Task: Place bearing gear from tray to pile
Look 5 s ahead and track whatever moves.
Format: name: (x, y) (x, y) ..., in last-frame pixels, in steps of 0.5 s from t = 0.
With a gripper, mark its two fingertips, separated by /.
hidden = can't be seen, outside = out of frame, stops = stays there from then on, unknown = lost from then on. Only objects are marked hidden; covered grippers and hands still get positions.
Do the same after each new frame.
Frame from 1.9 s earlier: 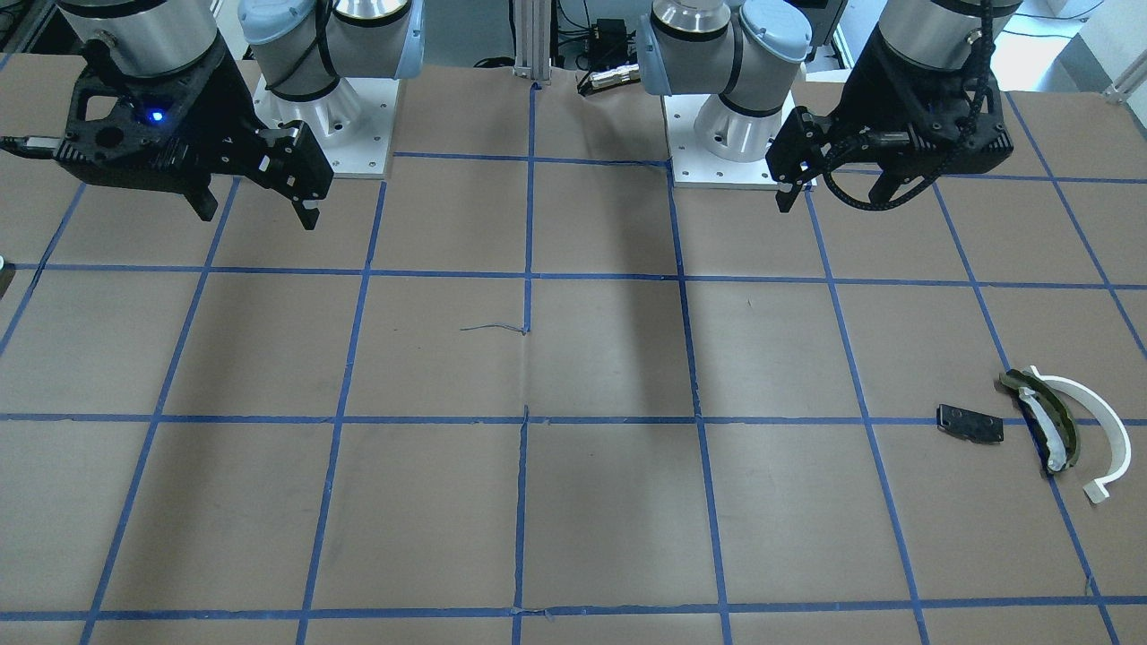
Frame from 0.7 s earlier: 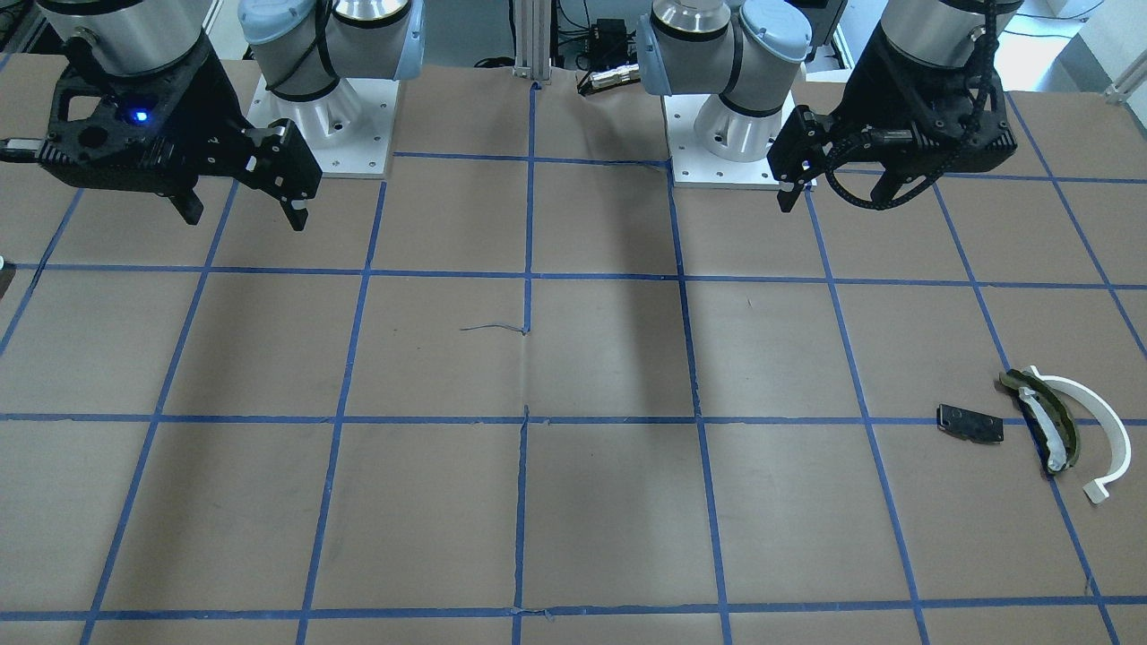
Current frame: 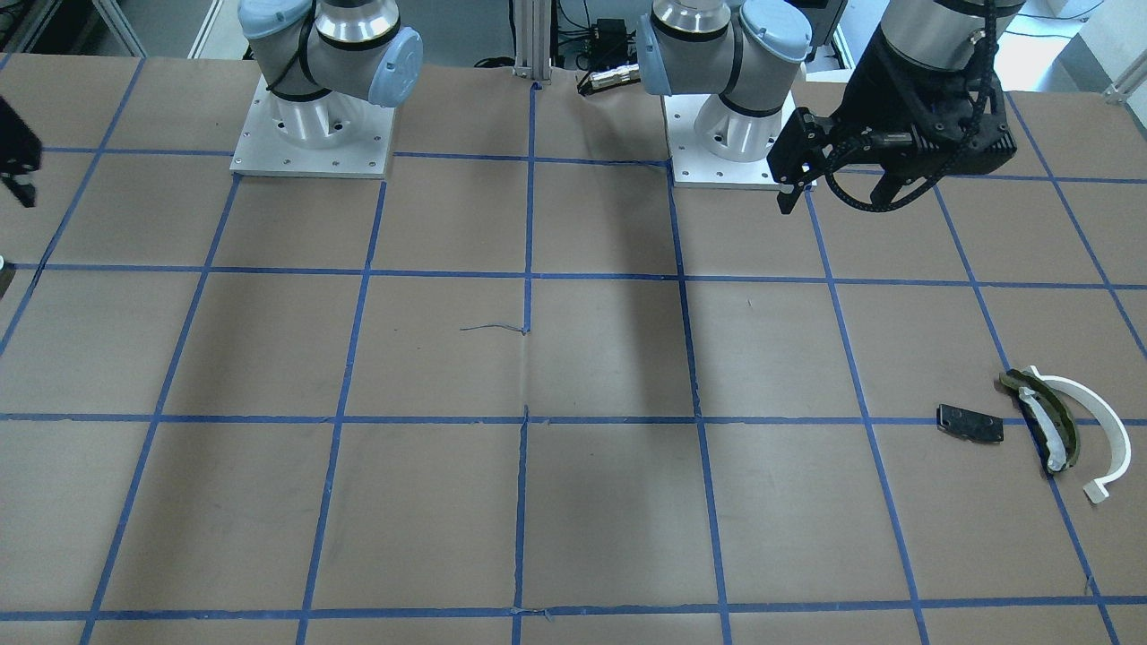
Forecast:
robot's right gripper: (25, 202)/outside outside outside outside outside outside outside outside outside outside (48, 198)/(18, 202)

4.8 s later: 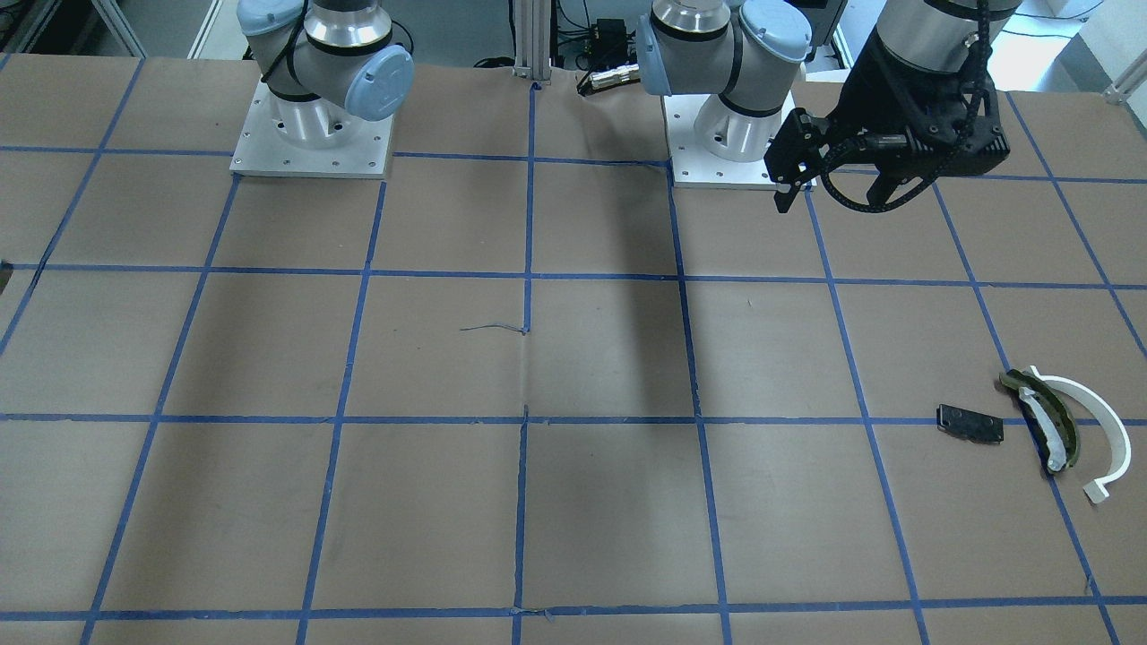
small black bearing gear: hidden hidden (505, 328) (529, 361) (556, 394) (562, 388) hidden hidden hidden hidden hidden
robot's left gripper: (867, 205)/(783, 207) (866, 205)/(782, 207) (868, 205)/(784, 207) (877, 208)/(792, 210) (871, 202)/(787, 204) (822, 217)/(740, 219) (679, 324)/(606, 314) (616, 373)/(552, 359) (591, 390)/(533, 377) (576, 392)/(540, 383) (578, 397)/(568, 394)
robot's right gripper: outside (207, 217)/(180, 221) (457, 296)/(435, 298) (529, 343)/(502, 347) (517, 334)/(434, 342) (333, 283)/(232, 289) (145, 236)/(28, 236) (12, 215)/outside outside outside outside

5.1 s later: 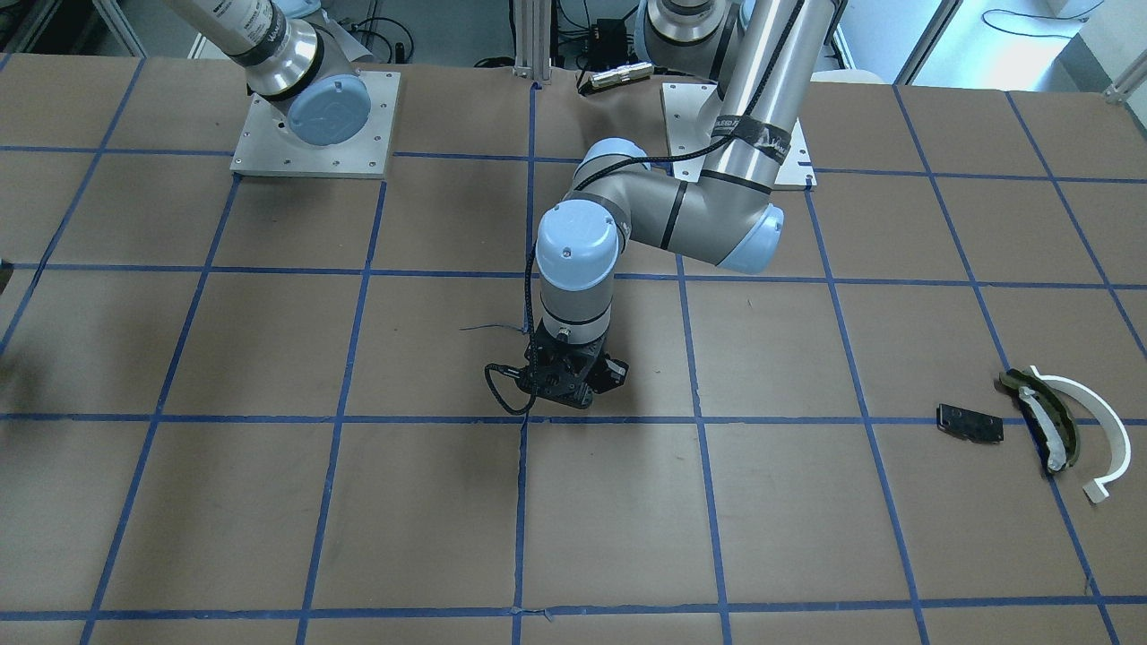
small black bearing gear: hidden hidden hidden hidden hidden hidden hidden hidden hidden (451, 274) (513, 323)
robot's left gripper: (581, 398)/(571, 395) (705, 410)/(694, 408) (898, 376)/(887, 375) (931, 361)/(921, 361) (951, 365)/(907, 363) (920, 352)/(855, 352) (839, 336)/(768, 336) (782, 323)/(711, 321) (737, 320)/(672, 320) (712, 317)/(649, 316) (726, 317)/(662, 319)
robot's right gripper: outside outside outside outside outside outside outside (57, 166)/(31, 170) (293, 198)/(270, 198) (475, 280)/(454, 280) (526, 321)/(508, 322)

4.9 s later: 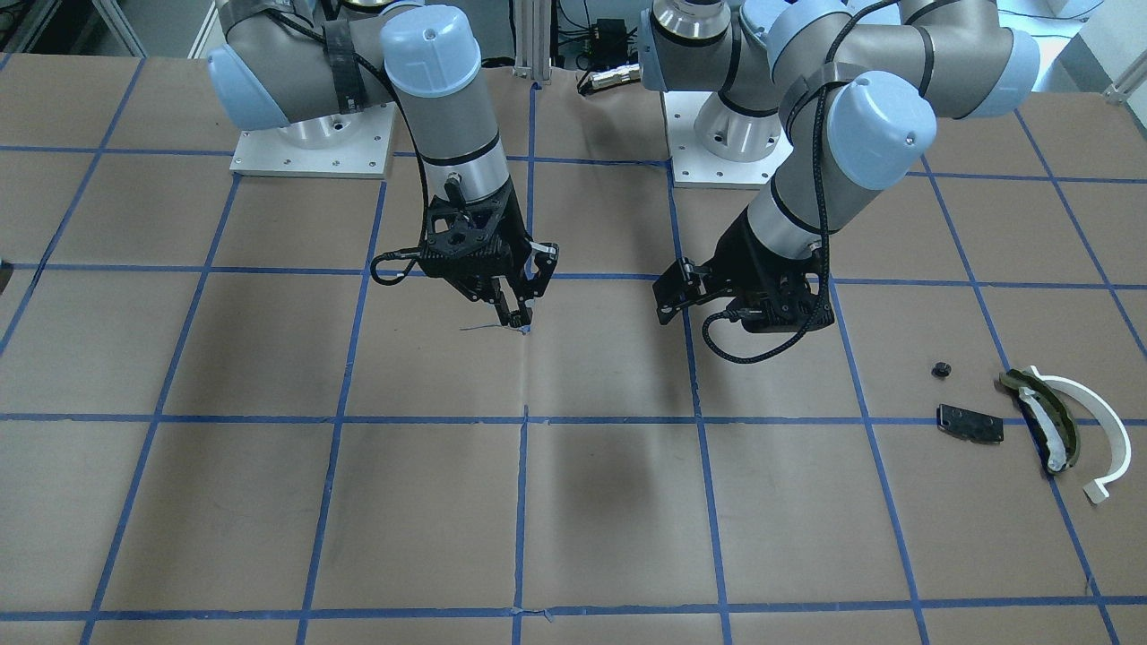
small black bearing gear: (516, 319) (491, 356) (475, 380) (475, 380) (475, 380) hidden hidden hidden hidden hidden hidden
robot's left gripper: (724, 317)/(661, 319) (724, 317)/(662, 319) (689, 330)/(627, 334) (599, 350)/(536, 353) (528, 368)/(465, 371) (512, 381)/(449, 385) (501, 385)/(452, 387) (496, 384)/(461, 386) (489, 386)/(472, 386) (580, 394)/(563, 396) (803, 404)/(784, 403)
robot's right gripper: (525, 320)/(507, 321) (536, 322)/(496, 325) (523, 310)/(448, 313) (410, 254)/(321, 242) (335, 231)/(238, 213) (307, 246)/(203, 241) (311, 247)/(209, 245) (321, 243)/(221, 241) (323, 228)/(224, 225) stops

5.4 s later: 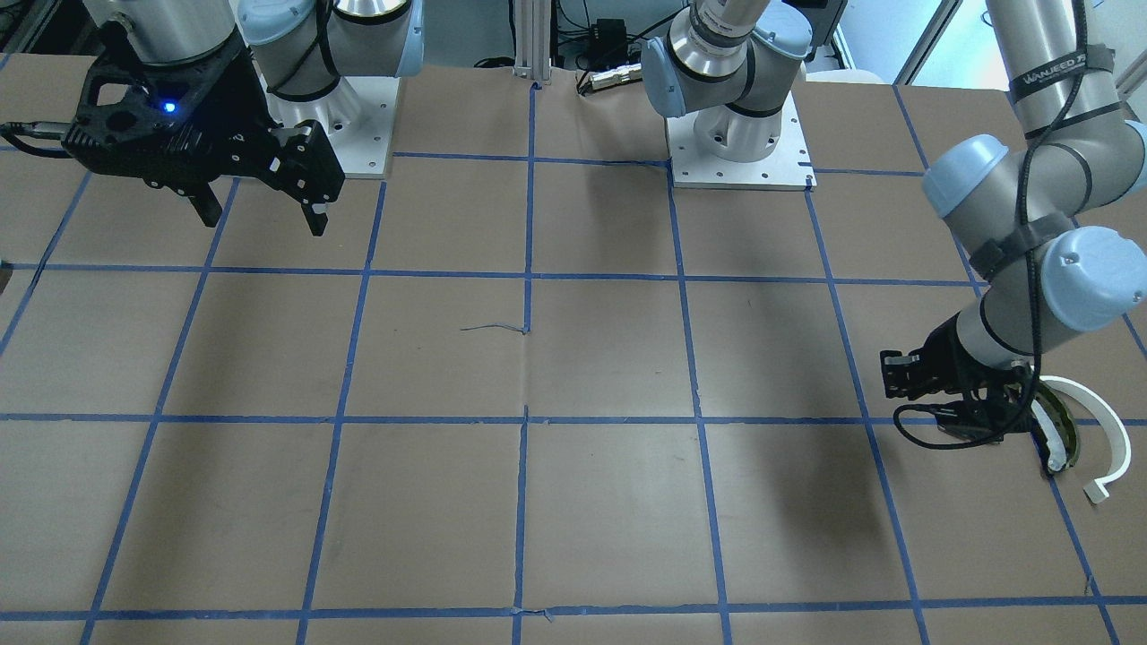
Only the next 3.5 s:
robot's left gripper: (904, 393)/(886, 392) (920, 387)/(904, 386) (928, 383)/(911, 381) (937, 378)/(921, 376) (943, 378)/(913, 375) (958, 373)/(896, 368) (915, 312)/(840, 310) (812, 238)/(726, 234)

